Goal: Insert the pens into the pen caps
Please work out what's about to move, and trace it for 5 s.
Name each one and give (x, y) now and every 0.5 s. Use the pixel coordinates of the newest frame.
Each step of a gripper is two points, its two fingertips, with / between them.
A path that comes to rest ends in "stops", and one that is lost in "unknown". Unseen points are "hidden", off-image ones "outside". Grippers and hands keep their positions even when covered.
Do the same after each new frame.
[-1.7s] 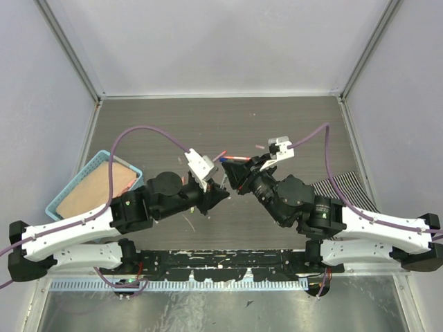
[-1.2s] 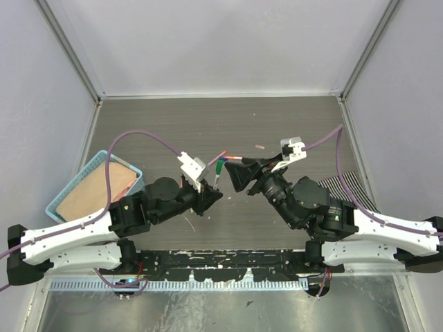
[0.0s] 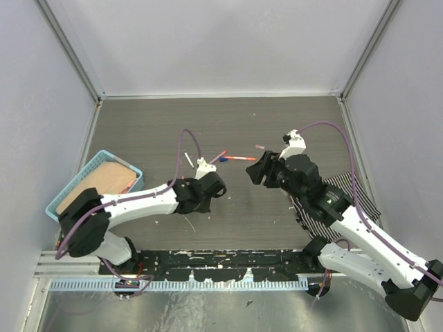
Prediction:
robot's left gripper: (203, 205)/(204, 205) (202, 206)/(204, 206) (200, 207)/(202, 207) (199, 207)/(203, 207) (200, 207)/(203, 207) (199, 203)/(206, 204) (196, 175)/(204, 176) (186, 165)/(195, 168) (203, 157)/(211, 161) (207, 157)/(215, 161) (208, 158)/(215, 162)
robot's right gripper: (248, 168)/(262, 169) (249, 171)/(264, 172) (249, 173)/(263, 174) (248, 174)/(262, 175) (248, 174)/(262, 174) (248, 174)/(263, 174) (250, 172)/(266, 171) (243, 178)/(260, 176) (245, 186)/(262, 182) stops

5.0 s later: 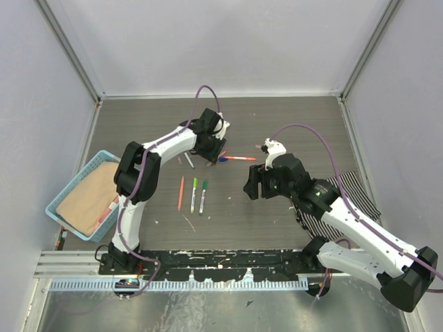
pink highlighter pen: (217, 158) (217, 158) (214, 156) (212, 147) (231, 175) (233, 180) (235, 184) (235, 184) (235, 185) (235, 183) (230, 179)
robot's left gripper: (208, 158)/(215, 162) (208, 161)/(213, 163) (209, 160)/(210, 161) (207, 155)/(209, 156) (225, 185)/(226, 185) (231, 189)/(232, 190) (232, 190)/(233, 191) (231, 190)/(235, 192) (233, 191)/(237, 193) (233, 191)/(235, 192) (227, 193)/(228, 194)
robot's right gripper: (245, 188)/(261, 183) (245, 188)/(261, 184) (246, 187)/(263, 183) (249, 176)/(266, 175) (242, 170)/(254, 173) (241, 170)/(250, 174) (238, 171)/(243, 174) (239, 173)/(239, 173) (238, 173)/(239, 174) (238, 173)/(243, 175) (248, 161)/(260, 161)

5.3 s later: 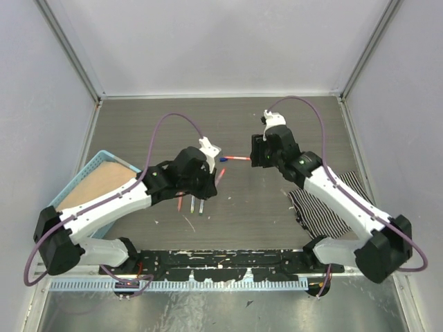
pink highlighter pen: (219, 179) (206, 176) (200, 173) (199, 172) (199, 172) (199, 172) (197, 171) (188, 164) (181, 160) (174, 156) (171, 157)
robot's left gripper: (214, 191)/(215, 192) (198, 188)/(200, 189) (193, 184)/(195, 185) (193, 184)/(194, 185) (192, 183)/(194, 184) (192, 183)/(193, 184) (192, 183)/(193, 184) (184, 177)/(186, 177) (178, 173)/(180, 173) (171, 170)/(173, 170) (169, 170)/(171, 171)
robot's right gripper: (252, 156)/(267, 154) (258, 152)/(270, 149) (256, 139)/(271, 140) (250, 140)/(266, 144) (253, 142)/(268, 145) (254, 145)/(267, 148) (256, 146)/(266, 148) (255, 149)/(265, 148) (233, 191)/(241, 185) (230, 212)/(235, 204) (228, 216)/(236, 203)

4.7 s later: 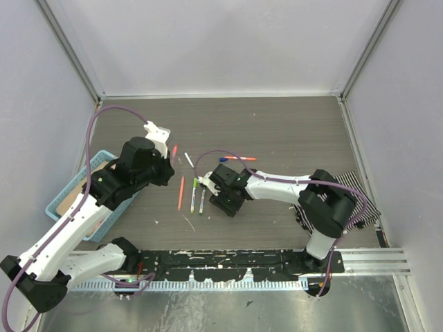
pink highlighter pen: (172, 156) (170, 157) (170, 158) (171, 159) (172, 159) (173, 160) (174, 160) (179, 161) (192, 167) (211, 175) (227, 178)
translucent pink pen cap: hidden (232, 211) (232, 211) hidden hidden hidden (238, 212) hidden hidden hidden (256, 151)
robot's left gripper: (170, 170)/(172, 171) (168, 171)/(170, 172) (167, 171)/(169, 172) (169, 172)/(170, 173) (169, 172)/(171, 173) (170, 173)/(171, 173) (170, 173)/(172, 174) (176, 176)/(177, 177) (188, 178)/(189, 179) (214, 189)/(215, 190) (226, 190)/(228, 191)
robot's right gripper: (229, 214)/(235, 205) (226, 212)/(237, 199) (223, 200)/(240, 200) (229, 209)/(239, 211) (231, 210)/(236, 211) (234, 211)/(239, 211) (234, 211)/(239, 211) (237, 212)/(240, 212) (241, 195)/(245, 195) (250, 166)/(253, 167) (255, 152)/(257, 153)

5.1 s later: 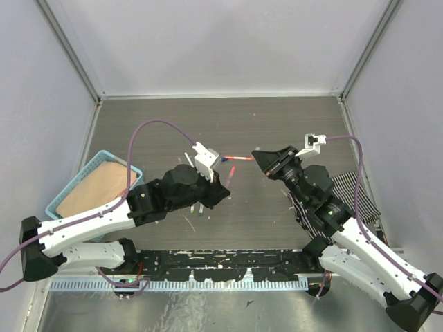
pink highlighter pen: (229, 178) (233, 179) (233, 179) (232, 179) (232, 178) (231, 178) (231, 176) (230, 172) (230, 168) (234, 171) (235, 172)
translucent pink pen cap: (256, 151) (247, 150) (243, 153) (241, 156) (240, 157) (237, 158) (236, 157) (235, 154) (235, 152) (239, 155) (241, 157)
robot's left gripper: (227, 190)/(229, 191) (230, 191)/(231, 192) (230, 191)/(231, 192) (230, 190)/(231, 191) (229, 190)/(231, 191) (229, 189)/(230, 190) (230, 185)/(232, 186) (230, 182)/(232, 183) (229, 179)/(231, 180) (233, 183)/(234, 184) (235, 183)/(236, 184)
robot's right gripper: (254, 151)/(256, 152) (244, 151)/(246, 151) (241, 153)/(243, 154) (240, 156)/(242, 156) (238, 157)/(240, 158) (236, 159)/(238, 159) (234, 158)/(236, 158) (232, 159)/(236, 158) (237, 157)/(247, 153) (237, 144)/(246, 144) (237, 148)/(243, 147)

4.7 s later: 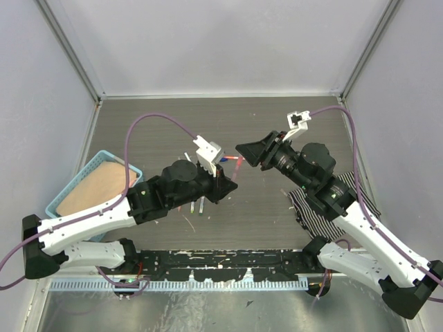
pink highlighter pen: (235, 172) (235, 172) (235, 172) (234, 169) (234, 170) (232, 177) (233, 181) (231, 186) (234, 185) (235, 184) (229, 180)
translucent pink pen cap: (241, 157) (240, 158) (240, 158) (240, 156) (241, 157) (241, 165) (241, 169) (239, 174) (242, 173) (242, 172) (234, 167)
robot's left gripper: (234, 183)/(236, 184) (235, 183)/(236, 184) (234, 184)/(236, 185) (232, 178)/(233, 180) (230, 178)/(232, 180) (228, 185)/(229, 186) (227, 189)/(229, 191) (225, 193)/(227, 194) (228, 194)/(229, 195) (234, 192)/(235, 194) (229, 189)/(230, 190)
robot's right gripper: (237, 146)/(244, 145) (237, 149)/(243, 149) (237, 151)/(240, 151) (236, 148)/(239, 147) (237, 150)/(239, 150) (236, 159)/(238, 159) (235, 165)/(238, 166) (233, 170)/(236, 171) (236, 170)/(239, 171) (239, 165)/(242, 165) (237, 167)/(251, 164)

